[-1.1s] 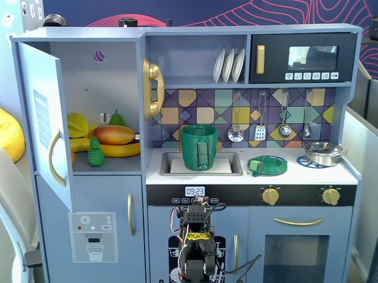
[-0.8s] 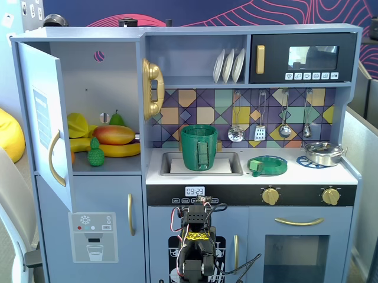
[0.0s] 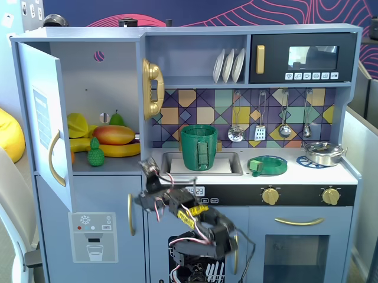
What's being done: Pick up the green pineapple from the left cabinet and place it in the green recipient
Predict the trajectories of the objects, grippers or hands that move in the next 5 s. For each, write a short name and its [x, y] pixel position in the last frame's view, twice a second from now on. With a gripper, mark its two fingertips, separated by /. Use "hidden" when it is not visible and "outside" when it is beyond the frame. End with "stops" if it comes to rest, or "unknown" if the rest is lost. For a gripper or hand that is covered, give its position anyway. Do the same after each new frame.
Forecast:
green toy pineapple: [96, 153] [96, 153] [96, 153] [96, 153] [101, 152] [126, 149] [162, 131] hidden hidden hidden hidden
gripper: [144, 192]/[144, 192] [127, 155]/[130, 173] [114, 150]/[116, 170] [106, 147]/[109, 167] [103, 144]/[104, 150] [123, 142]/[126, 147] [179, 120]/[180, 125] [210, 107]/[211, 115] [210, 112]/[210, 131] [206, 168]/[205, 189] [205, 231]/[203, 242]

